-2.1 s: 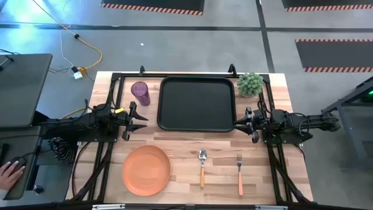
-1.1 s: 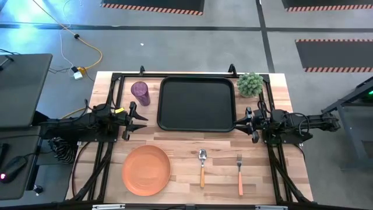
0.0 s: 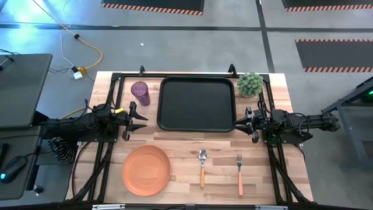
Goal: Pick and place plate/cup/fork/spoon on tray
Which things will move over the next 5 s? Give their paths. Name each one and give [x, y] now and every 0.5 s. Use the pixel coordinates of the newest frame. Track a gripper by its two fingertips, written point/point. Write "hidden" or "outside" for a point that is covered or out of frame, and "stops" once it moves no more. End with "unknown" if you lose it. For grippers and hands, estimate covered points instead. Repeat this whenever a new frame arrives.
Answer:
robot's left gripper: [148, 121]/[147, 126] [148, 119]/[148, 124] [149, 114]/[148, 118] [145, 106]/[145, 108] [145, 103]/[144, 106] [138, 93]/[138, 96] [143, 86]/[145, 91] [145, 80]/[148, 85] [147, 89]/[150, 93] [142, 88]/[146, 90] [141, 90]/[145, 92]
robot's right gripper: [234, 127]/[233, 124] [234, 127]/[233, 124] [234, 126]/[233, 123] [234, 125]/[233, 123] [234, 118]/[233, 117] [234, 113]/[234, 112] [235, 112]/[235, 111] [236, 110]/[236, 109] [238, 106]/[237, 105] stops

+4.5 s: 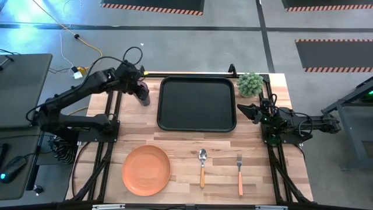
purple plastic cup: [140, 93] [140, 93] [140, 93] [141, 92] [142, 90] [143, 87] [150, 85] [158, 83] [167, 81] stops
robot's left gripper: [142, 88]/[146, 90] [141, 90]/[145, 92] [143, 92]/[146, 94] [143, 92]/[147, 95] [145, 93]/[145, 93] [147, 92]/[147, 92] [153, 79]/[153, 79] [164, 73]/[164, 73] [170, 83]/[170, 83] [172, 87]/[172, 87] [171, 86]/[172, 87]

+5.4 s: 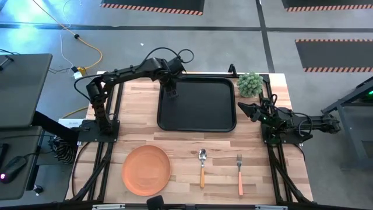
robot's left gripper: [171, 86]/[172, 86] [171, 85]/[172, 87] [171, 85]/[172, 87] [170, 85]/[171, 88] [170, 83]/[172, 87] [168, 74]/[170, 78] [161, 75]/[163, 79] [155, 79]/[157, 82] [153, 85]/[155, 88] stops
robot's right gripper: [238, 104]/[238, 103] [238, 104]/[238, 103] [238, 104]/[238, 103] [237, 105]/[237, 104] [237, 105]/[237, 104] [238, 105]/[237, 105] [243, 103]/[242, 102] [238, 103]/[238, 102] [224, 127]/[225, 127] [222, 150]/[224, 151] [231, 172]/[235, 172]

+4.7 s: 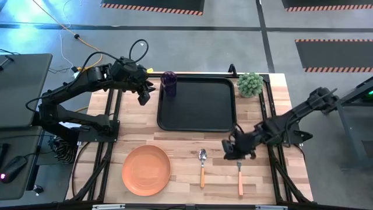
fork with pink handle: [240, 175] [240, 175] [240, 175] [240, 175] [240, 175] [240, 175] hidden hidden hidden hidden [227, 109]
robot's right gripper: [225, 160]/[228, 161] [234, 175]/[237, 176] [241, 174]/[244, 174] [239, 177]/[242, 176] [238, 176]/[241, 175] [238, 176]/[242, 176] [240, 176]/[240, 176] [234, 172]/[234, 172] [220, 154]/[220, 154] [215, 130]/[215, 130] [229, 102]/[229, 102]

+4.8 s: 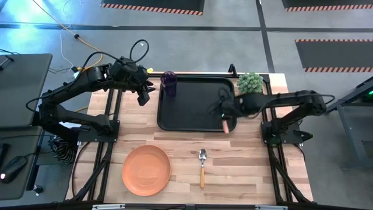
fork with pink handle: [223, 113] [232, 101] [232, 104] [227, 106] stops
robot's right gripper: [222, 113]/[222, 113] [235, 99]/[235, 99] [231, 107]/[231, 107] [225, 107]/[225, 107] [227, 104]/[227, 104] [225, 108]/[225, 108] stops

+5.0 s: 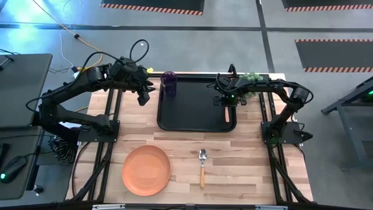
robot's left gripper: [153, 84]/[155, 88] [153, 84]/[155, 88] [152, 84]/[155, 88] [146, 94]/[148, 98] [147, 109]/[148, 113] [147, 122]/[147, 127] [147, 135]/[147, 140] [149, 140]/[149, 144] [154, 144]/[153, 149] stops
robot's right gripper: [224, 106]/[226, 106] [225, 104]/[228, 104] [222, 103]/[225, 103] [218, 112]/[221, 112] [206, 108]/[208, 108] [210, 98]/[212, 98] [211, 99]/[213, 99] stops

